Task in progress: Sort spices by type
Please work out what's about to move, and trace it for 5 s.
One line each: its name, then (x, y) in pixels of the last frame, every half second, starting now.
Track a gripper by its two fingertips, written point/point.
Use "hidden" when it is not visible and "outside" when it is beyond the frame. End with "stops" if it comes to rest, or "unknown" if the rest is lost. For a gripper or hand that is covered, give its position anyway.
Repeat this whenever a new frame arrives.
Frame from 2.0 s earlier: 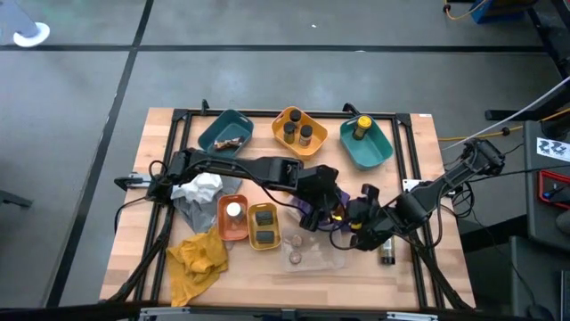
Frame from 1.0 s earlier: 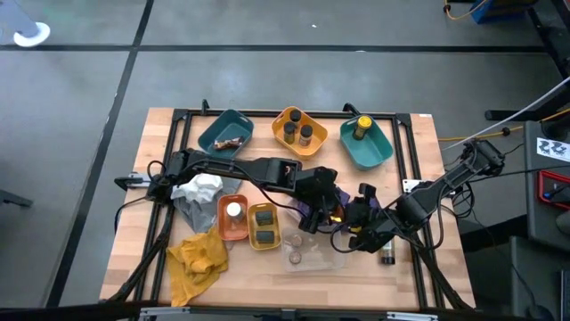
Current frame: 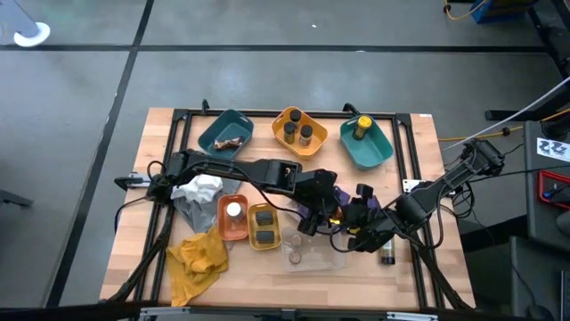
orange spice jar with black lid: hidden (342, 217) (343, 215) (345, 207) (351, 190) (358, 185) (363, 187) (366, 186) (370, 185) (373, 182) (375, 184)
robot's left gripper: (338, 205)/(333, 217) (337, 205)/(333, 216) (336, 206)/(332, 217) (335, 198)/(331, 208) (348, 177)/(346, 188) (351, 178)/(350, 189) (356, 177)/(355, 189) (358, 177)/(356, 189) (362, 178)/(361, 190) stops
robot's right gripper: (336, 218)/(338, 208) (336, 221)/(338, 209) (333, 228)/(336, 209) (349, 216)/(352, 195) (373, 199)/(376, 180) (372, 197)/(376, 177) (377, 193)/(380, 174) (377, 203)/(377, 184) (375, 195)/(377, 176) (375, 190)/(378, 171) (375, 194)/(377, 174)

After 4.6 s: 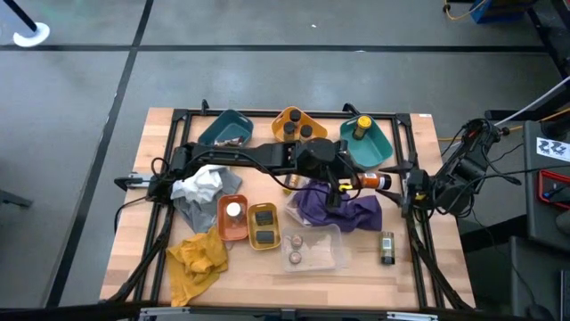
orange spice jar with black lid: (373, 181) (376, 185) (378, 188) (378, 189) (378, 183) (382, 170) (382, 147) (368, 139) (339, 134) (327, 131) (323, 131)
robot's left gripper: (364, 176)/(363, 188) (365, 178)/(363, 190) (369, 184)/(367, 196) (370, 183)/(368, 196) (370, 177)/(367, 196) (334, 160)/(333, 182) (323, 163)/(322, 182) (326, 162)/(325, 179) (323, 151)/(323, 168) (314, 134)/(317, 149) (311, 134)/(314, 149)
robot's right gripper: (375, 189)/(378, 170) (375, 195)/(377, 174) (376, 199)/(376, 178) (376, 198)/(376, 183) (376, 196)/(376, 182) (379, 184)/(380, 170) (384, 151)/(389, 140) (370, 147)/(378, 138) (336, 141)/(342, 133) (332, 137)/(338, 131) (328, 140)/(333, 133)

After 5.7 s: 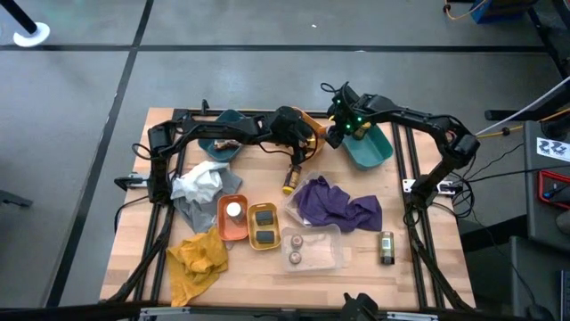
robot's left gripper: (312, 134)/(315, 149) (312, 134)/(315, 150) (312, 135)/(315, 150) (311, 132)/(313, 148) (289, 151)/(295, 165) (282, 169)/(291, 181) (284, 178)/(294, 189) stops
robot's right gripper: (328, 138)/(334, 132) (324, 140)/(330, 133) (322, 137)/(329, 130) (331, 134)/(338, 125) (336, 126)/(342, 116) stops

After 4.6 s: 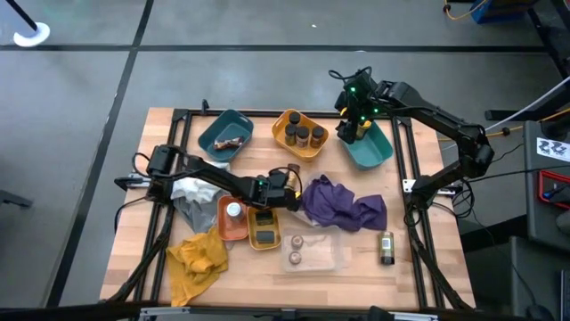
brown spice jar with yellow lid: (291, 179) (292, 177) (293, 178) (295, 175) (297, 166) (298, 164) (295, 167) (289, 179) (281, 192) (267, 196) (264, 196)
robot's left gripper: (283, 184)/(297, 192) (283, 182)/(296, 190) (285, 183)/(294, 189) (283, 177)/(291, 185) (285, 168)/(291, 175) (288, 167)/(293, 173) (290, 168)/(295, 173) (291, 169)/(295, 174) (290, 169)/(295, 174) (278, 171)/(281, 179) (255, 179)/(256, 189)
robot's right gripper: (336, 129)/(342, 117) (336, 129)/(342, 117) (336, 129)/(342, 118) (333, 142)/(333, 131) (323, 158)/(319, 144) (301, 167)/(298, 152) (301, 169)/(300, 154) (303, 169)/(303, 154) (307, 176)/(308, 161) (311, 183)/(312, 168) (312, 183)/(313, 168)

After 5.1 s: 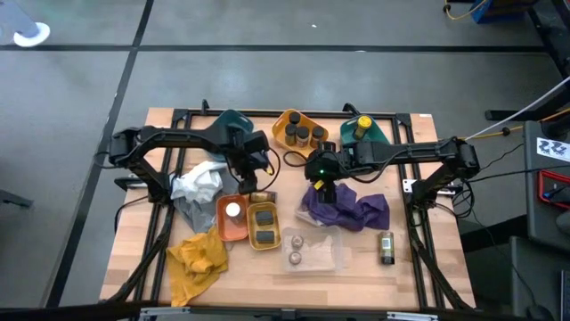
brown spice jar with yellow lid: (264, 196) (264, 196) (264, 196) (264, 195) (267, 189) (280, 183) (292, 176) (295, 177) stops
robot's left gripper: (256, 179)/(256, 189) (254, 189)/(252, 200) (254, 190)/(252, 200) (255, 187)/(254, 198) (256, 190)/(256, 197) (273, 180)/(276, 185) (283, 178)/(285, 181) (287, 180)/(289, 181) stops
robot's right gripper: (312, 184)/(313, 169) (312, 184)/(313, 169) (312, 184)/(313, 169) (312, 184)/(313, 169) (316, 185)/(316, 170) (329, 181)/(329, 166) (314, 178)/(314, 162) (308, 182)/(305, 166) (302, 181)/(299, 161) (300, 185)/(296, 165) (299, 183)/(297, 169)

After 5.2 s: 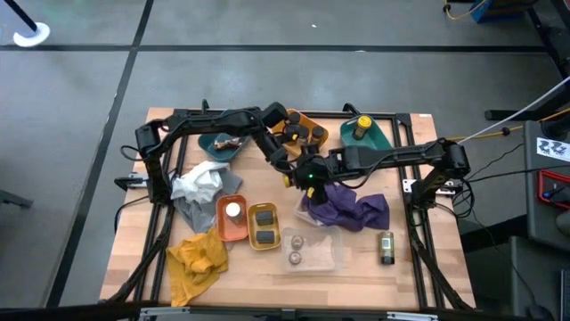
brown spice jar with yellow lid: (300, 177) (304, 175) (329, 158) (358, 137) (359, 139) (344, 151) (340, 157) (352, 150) (364, 137) (361, 135) (356, 136)
robot's left gripper: (291, 177)/(293, 178) (291, 165)/(292, 166) (289, 148)/(289, 150) (293, 144)/(292, 150) (322, 115)/(325, 125) (333, 129)/(337, 137) (337, 137)/(340, 146) (335, 134)/(338, 142) stops
robot's right gripper: (301, 182)/(299, 168) (305, 180)/(304, 166) (325, 167)/(327, 153) (365, 133)/(377, 124) (350, 146)/(361, 138) (336, 153)/(344, 143) (330, 158)/(339, 148) (337, 152)/(346, 143) (357, 137)/(368, 131) (356, 135)/(368, 131) (350, 137)/(361, 134)

